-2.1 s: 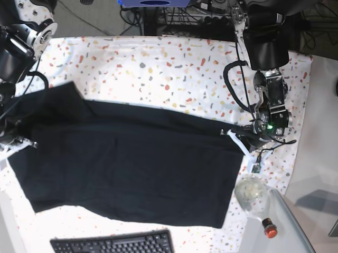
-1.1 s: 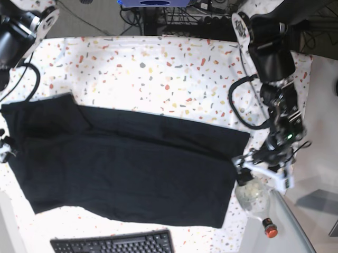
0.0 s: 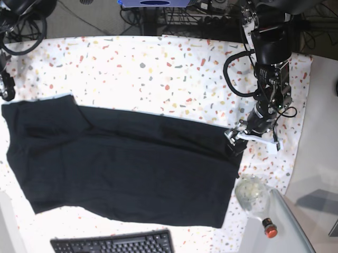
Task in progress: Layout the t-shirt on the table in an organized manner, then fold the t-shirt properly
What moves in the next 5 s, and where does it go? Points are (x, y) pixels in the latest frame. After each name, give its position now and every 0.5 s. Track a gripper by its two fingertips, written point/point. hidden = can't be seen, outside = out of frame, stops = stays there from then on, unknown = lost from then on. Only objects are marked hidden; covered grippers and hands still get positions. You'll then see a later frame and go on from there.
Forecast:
black t-shirt: (121, 163) (122, 161) (123, 160) (131, 166) (131, 172) (131, 172) (132, 139) (133, 116) (132, 111) (127, 108) (126, 107)
robot's left gripper: (250, 137)/(229, 151) (240, 136)/(238, 137) (241, 132)/(240, 133) (258, 154)/(257, 154) (252, 154)/(251, 154) (257, 155)/(256, 156) (264, 98)/(263, 98) (264, 72)/(263, 72) (264, 70)/(263, 70) (280, 65)/(264, 72) (298, 81)/(285, 88)
robot's right gripper: (8, 101)/(5, 87) (8, 114)/(8, 100) (12, 110)/(12, 109) (2, 149)/(1, 148) (4, 167)/(4, 167) outside (6, 97)/(6, 96) (8, 72)/(8, 71) (5, 65)/(5, 65) outside outside

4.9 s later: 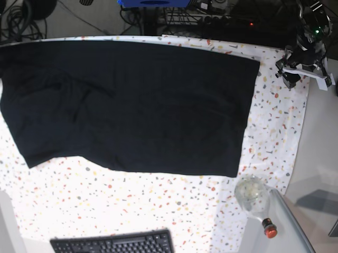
robot's left gripper: (304, 75)/(289, 85) (241, 106)/(241, 106) (260, 89)/(260, 89) (283, 93)/(283, 93) (289, 85)/(289, 85) (289, 86)/(289, 86) (289, 87)/(289, 87) (290, 85)/(289, 85) (290, 86)/(290, 86) (291, 94)/(291, 94) (279, 140)/(274, 141)
robot's right gripper: outside (5, 144)/outside (22, 148)/(6, 141) (24, 143)/(11, 138) (28, 149)/(27, 148) (31, 128)/(30, 128) (58, 108)/(41, 99) (35, 143)/(23, 132) (38, 135)/(36, 132) (35, 142)/(35, 142) (32, 161)/(31, 161)

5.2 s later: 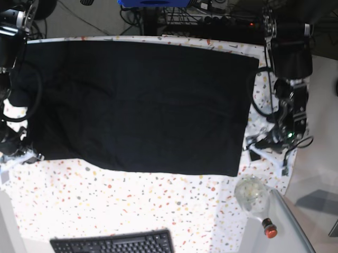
black t-shirt: (130, 107) (130, 107) (132, 106) (131, 101) (130, 99) (130, 99) (130, 99) (130, 100) (130, 102) (130, 107) (130, 112)
robot's left gripper: (273, 151)/(251, 156) (249, 153)/(235, 155) (244, 144)/(243, 144) (251, 131)/(250, 131) (260, 107)/(238, 108) (277, 123)/(259, 134) (260, 127)/(241, 136) (254, 130)/(248, 134) (249, 149)/(248, 149) (249, 174)/(248, 174) (250, 177)/(249, 177)
robot's right gripper: (32, 163)/(32, 163) (31, 163)/(31, 162) (32, 163)/(31, 162) (32, 162)/(32, 162) (32, 160)/(32, 160) (32, 160)/(32, 160) (33, 157)/(33, 157) (33, 157)/(33, 157) (30, 163)/(30, 162) (28, 175)/(27, 175) (39, 190)/(38, 190)

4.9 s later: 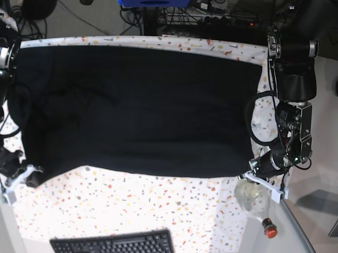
black t-shirt: (130, 112) (129, 111) (128, 106) (128, 94) (129, 88) stops
robot's left gripper: (249, 178)/(249, 179) (253, 169)/(253, 169) (252, 160)/(252, 160) (258, 137)/(258, 137) (260, 124)/(259, 124) (258, 113)/(257, 113) (271, 107)/(247, 110) (302, 109)/(284, 116) (303, 98)/(303, 98) (301, 94)/(301, 94) (301, 94)/(301, 94)
robot's right gripper: (33, 186)/(33, 186) (40, 185)/(40, 185) (31, 166)/(31, 166) (24, 119)/(24, 119) (24, 100)/(24, 100) (32, 90)/(31, 90) (24, 87)/(9, 86) (44, 117)/(28, 119) (54, 117)/(51, 117) (66, 84)/(66, 84) (53, 134)/(51, 134)

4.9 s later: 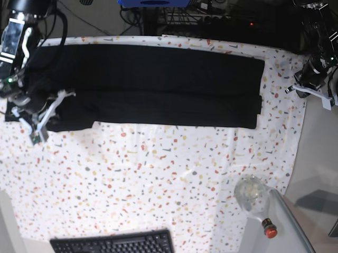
robot's left gripper: (300, 95)/(300, 95) (301, 87)/(301, 87) (301, 88)/(301, 88) (301, 88)/(301, 88) (301, 89)/(301, 89) (301, 89)/(301, 89) (301, 89)/(301, 89) (301, 88)/(301, 88) (301, 88)/(301, 88) (301, 89)/(301, 89) (289, 97)/(289, 97)
robot's right gripper: (59, 121)/(59, 122) (49, 144)/(36, 140) (41, 136)/(36, 134) (34, 140)/(34, 140) (33, 124)/(25, 121) (29, 121)/(22, 118) (35, 120)/(29, 118) (29, 113)/(29, 113) (41, 86)/(41, 86) (47, 70)/(46, 70) (43, 75)/(37, 74)

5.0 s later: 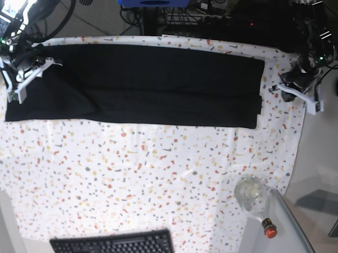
black t-shirt: (131, 85) (131, 86) (131, 87) (131, 88) (132, 88) (132, 87) (158, 85) (129, 85) (124, 86) stops
robot's left gripper: (289, 97)/(289, 97) (221, 104)/(221, 104) (224, 107)/(224, 107) (271, 109)/(270, 109) (265, 101)/(244, 103) (251, 101)/(250, 101) (273, 100)/(272, 100) (181, 98)/(179, 97) (150, 99)/(148, 99) stops
robot's right gripper: (43, 75)/(37, 74) (33, 107)/(33, 107) (19, 116)/(19, 116) (17, 125)/(17, 125) (29, 123)/(12, 120) (29, 120)/(12, 117) (30, 116)/(13, 113) stops

